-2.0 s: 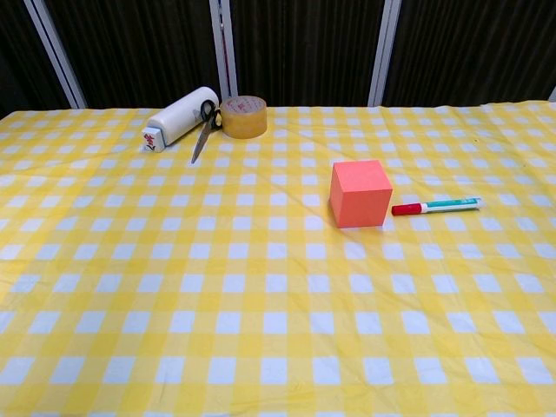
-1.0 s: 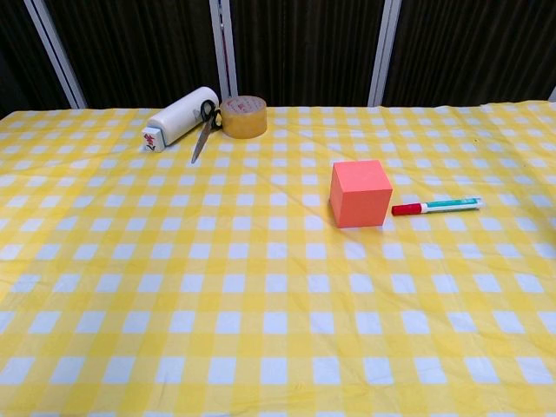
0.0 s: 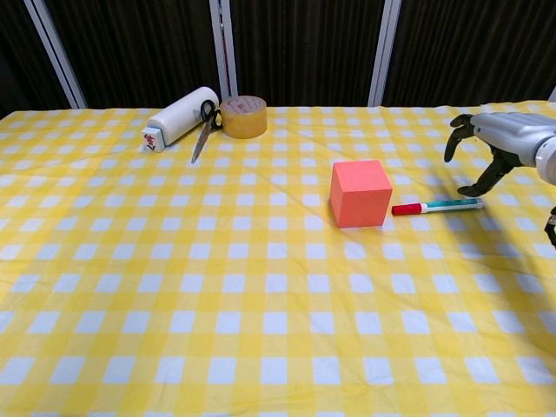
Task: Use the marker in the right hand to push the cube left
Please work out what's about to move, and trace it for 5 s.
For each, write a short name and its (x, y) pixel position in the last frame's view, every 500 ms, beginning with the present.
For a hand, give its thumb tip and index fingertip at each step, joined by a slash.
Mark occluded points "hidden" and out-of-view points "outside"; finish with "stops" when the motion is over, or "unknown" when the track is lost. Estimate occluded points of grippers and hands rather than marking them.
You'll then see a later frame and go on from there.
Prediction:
red-capped marker: (437, 207) (437, 207) (437, 206) (432, 204) (431, 189) (443, 173) (450, 181) (429, 191) (403, 193) (410, 190) (390, 186)
coral red cube: (361, 194) (361, 194) (361, 194) (361, 194) (361, 194) (361, 194) (361, 194) (348, 194) (326, 194) (322, 195) (313, 192)
right robot hand: (460, 190)/(447, 161) (460, 206)/(449, 178) (457, 211)/(450, 189) (449, 211)/(449, 197) (449, 198)/(451, 185) (461, 182)/(464, 170) (468, 190)/(470, 177) (447, 200)/(448, 187) (421, 202)/(423, 189) (428, 199)/(430, 186) (408, 197)/(410, 184)

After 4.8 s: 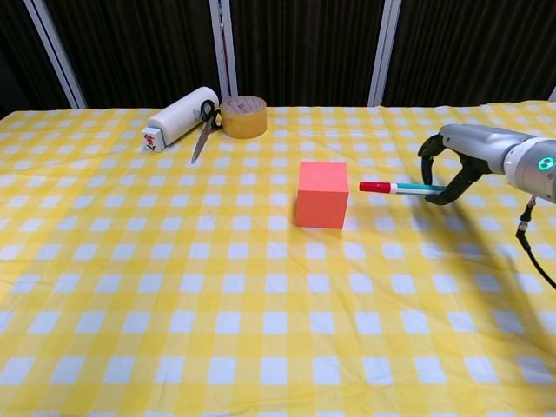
red-capped marker: (408, 189) (363, 183) (373, 182) (382, 184) (382, 189) (363, 193) (331, 198) (330, 200) (336, 201) (307, 203) (278, 202)
coral red cube: (322, 195) (299, 189) (305, 189) (310, 191) (311, 192) (294, 194) (258, 198) (243, 201) (243, 201) (227, 200) (198, 202)
right robot hand: (427, 198)/(428, 185) (380, 196)/(382, 183) (390, 193)/(391, 180) (399, 194)/(400, 181) (400, 198)/(400, 184) (381, 201)/(382, 187) (349, 206)/(350, 192) (349, 208)/(350, 194) (356, 209)/(357, 195) (326, 213)/(328, 198) (297, 212)/(299, 197)

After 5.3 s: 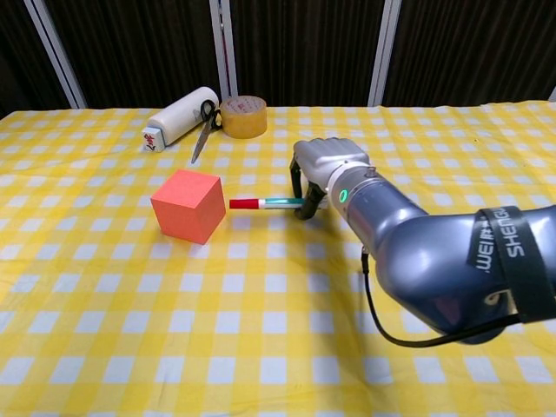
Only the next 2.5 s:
red-capped marker: (278, 203) (361, 186) (428, 193) (442, 207) (441, 221) (441, 221)
right robot hand: (296, 213)/(299, 198) (379, 195)/(381, 180) (448, 201)/(449, 186) (475, 207)/(469, 188) (517, 195)/(495, 162) outside

